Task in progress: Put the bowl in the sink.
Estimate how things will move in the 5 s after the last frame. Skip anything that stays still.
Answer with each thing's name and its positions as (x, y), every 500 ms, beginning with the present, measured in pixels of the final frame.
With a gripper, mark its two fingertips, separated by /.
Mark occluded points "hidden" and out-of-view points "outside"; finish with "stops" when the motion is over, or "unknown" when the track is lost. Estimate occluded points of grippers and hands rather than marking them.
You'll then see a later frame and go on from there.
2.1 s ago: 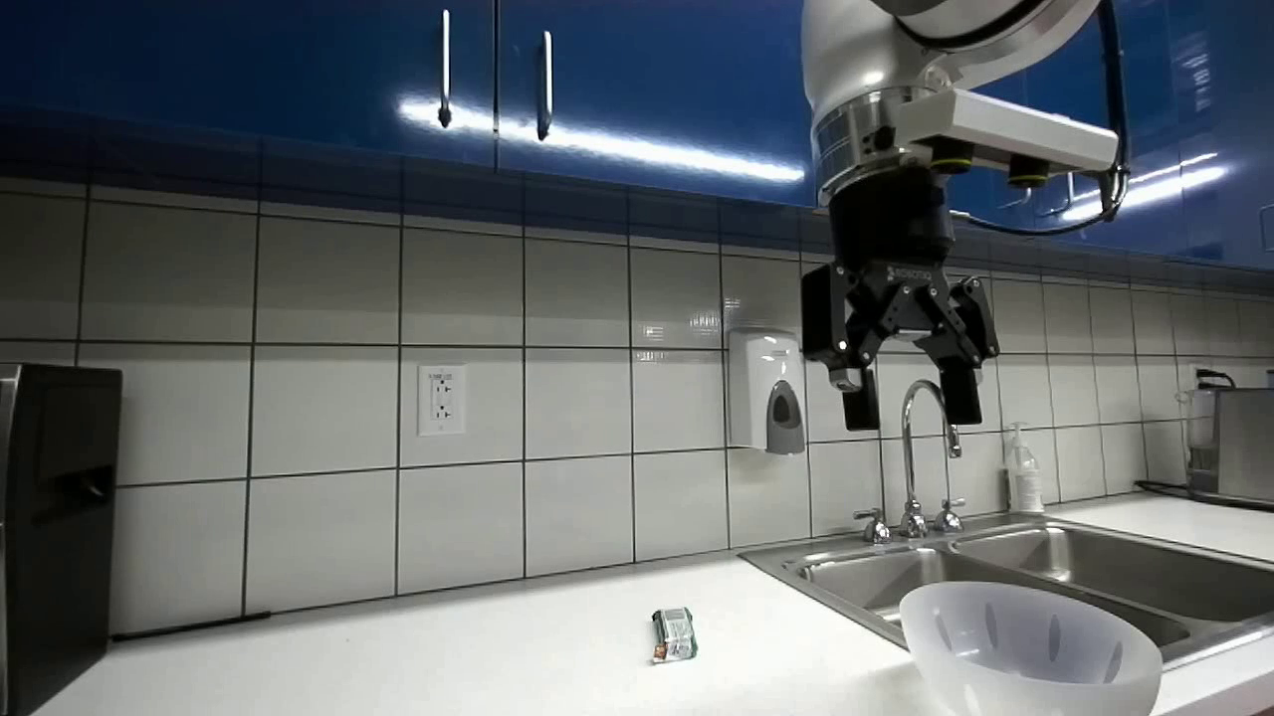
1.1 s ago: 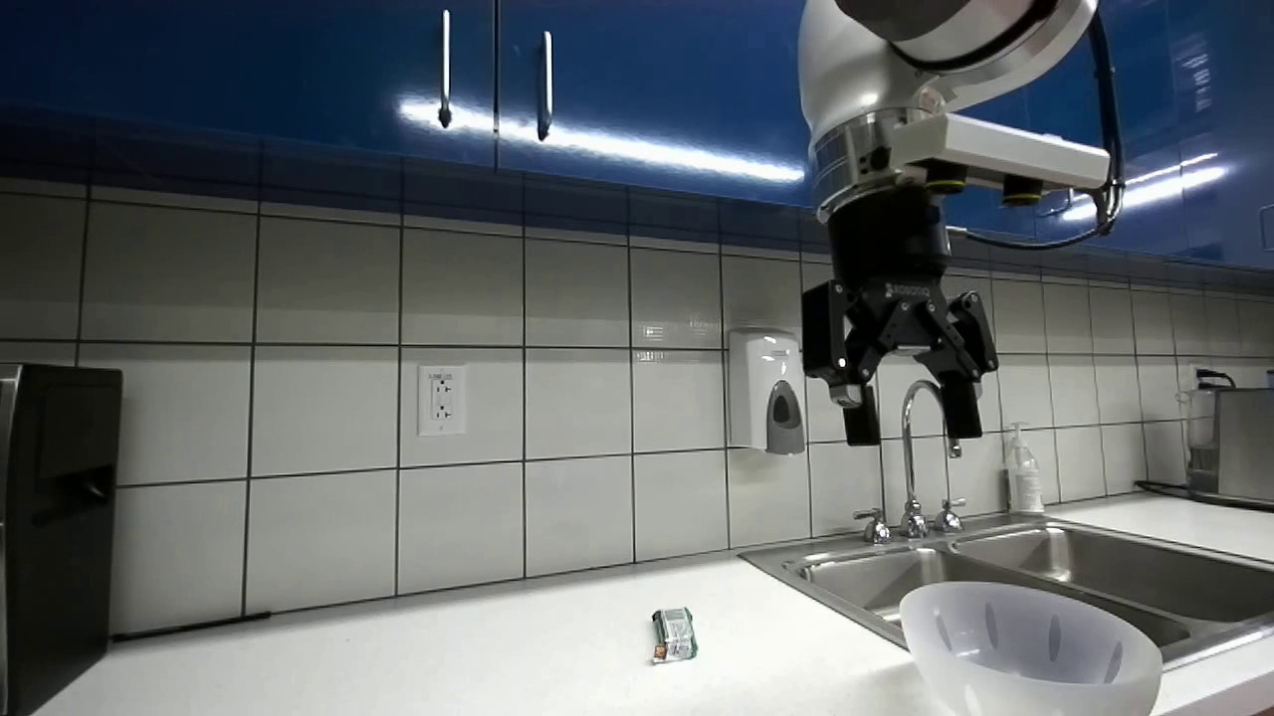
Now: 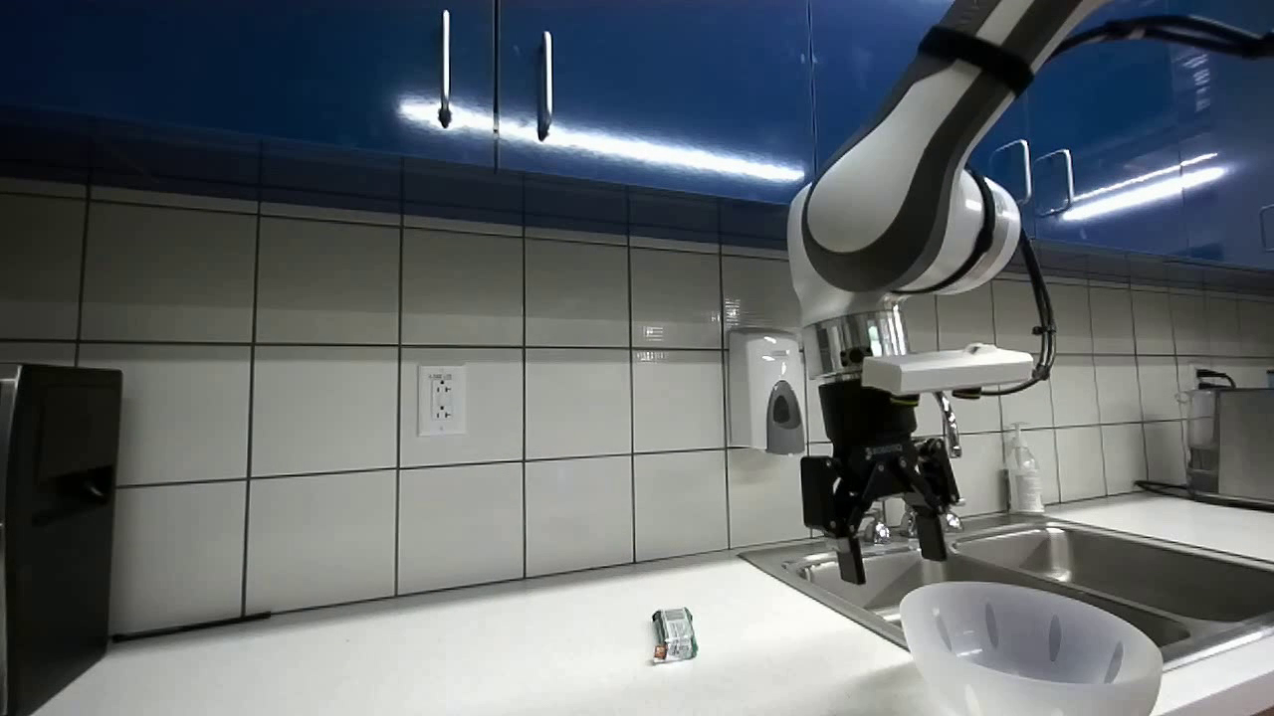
translucent white plastic bowl: (1031, 658) (1031, 658) (1031, 658) (1031, 658) (1031, 658) (1031, 658) (1028, 657) (1004, 648) (956, 609) (916, 543) (919, 523)
gripper: (928, 556)/(858, 578) (931, 571)/(862, 590) (947, 586)/(877, 604) (964, 623)/(896, 647) (975, 667)/(909, 697) (958, 669)/(905, 693) (937, 681)/(922, 688) (920, 668)/(915, 670) (879, 603)/(875, 605) (843, 533)/(839, 534) (848, 511)/(844, 512)

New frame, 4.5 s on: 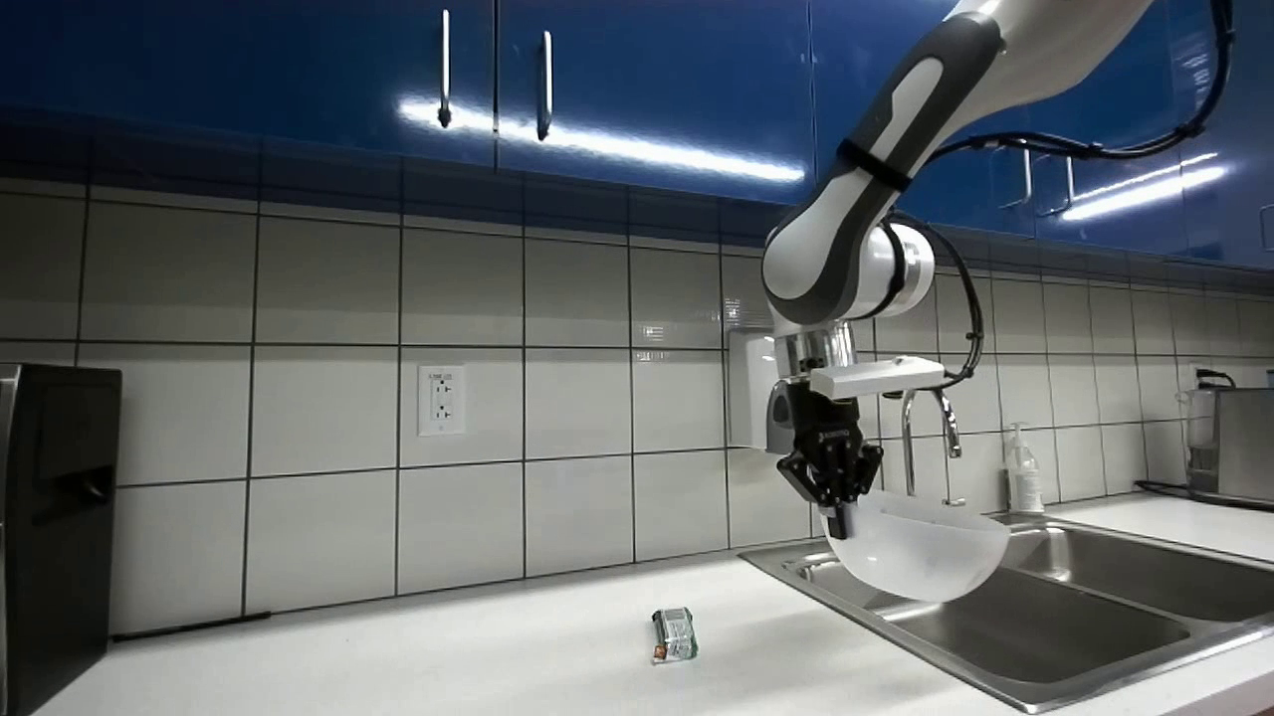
translucent white plastic bowl: (916, 545) (918, 522) (930, 535) (953, 544) (976, 554) (998, 565) (1004, 592) (1009, 617) (1002, 628) (996, 638) (996, 644)
gripper: (845, 536)/(840, 538) (847, 512)/(842, 513) (859, 524)/(855, 525) (882, 530)/(877, 532) (911, 534)/(907, 535) (928, 559)/(924, 560) (933, 590)/(929, 591) (940, 613)/(936, 614) (938, 628)/(933, 629) (931, 624)/(924, 625) (940, 614)/(907, 621)

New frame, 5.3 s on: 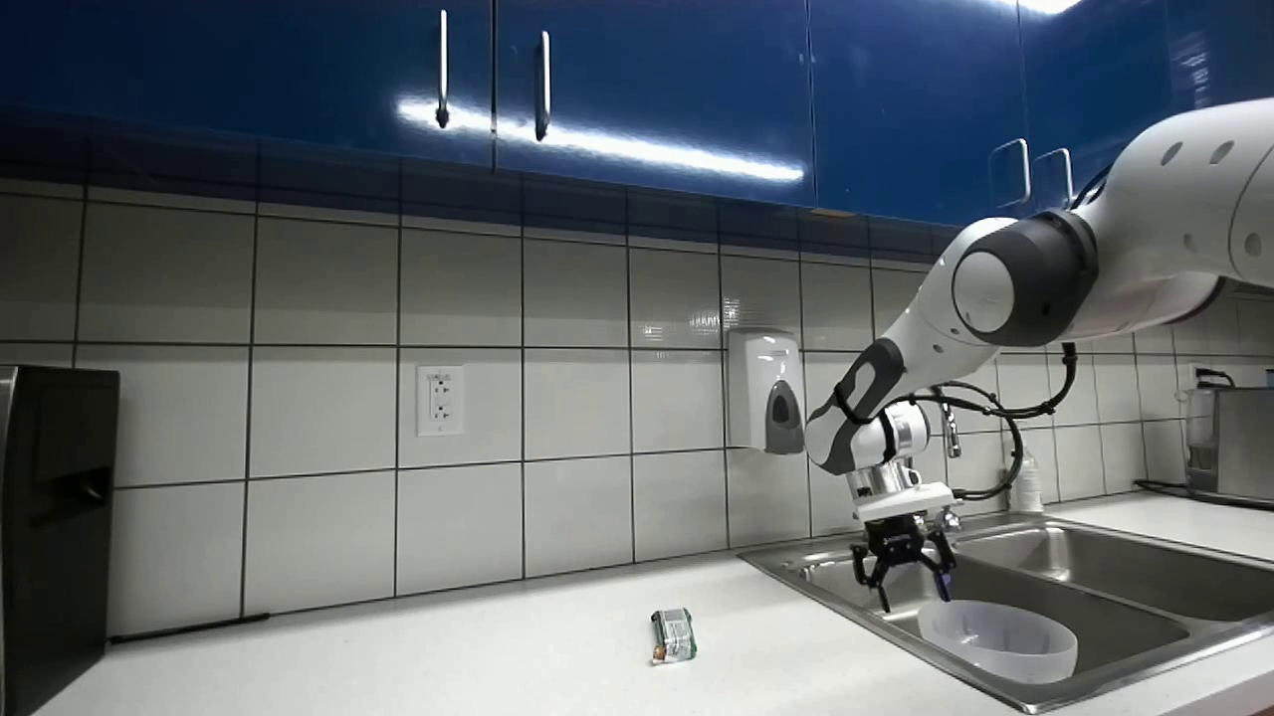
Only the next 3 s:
gripper: (944, 601)/(892, 612) (938, 559)/(884, 570) (940, 523)/(885, 532) (934, 511)/(877, 519) (947, 522)/(885, 532) (980, 533)/(915, 547) (1005, 537)/(942, 555)

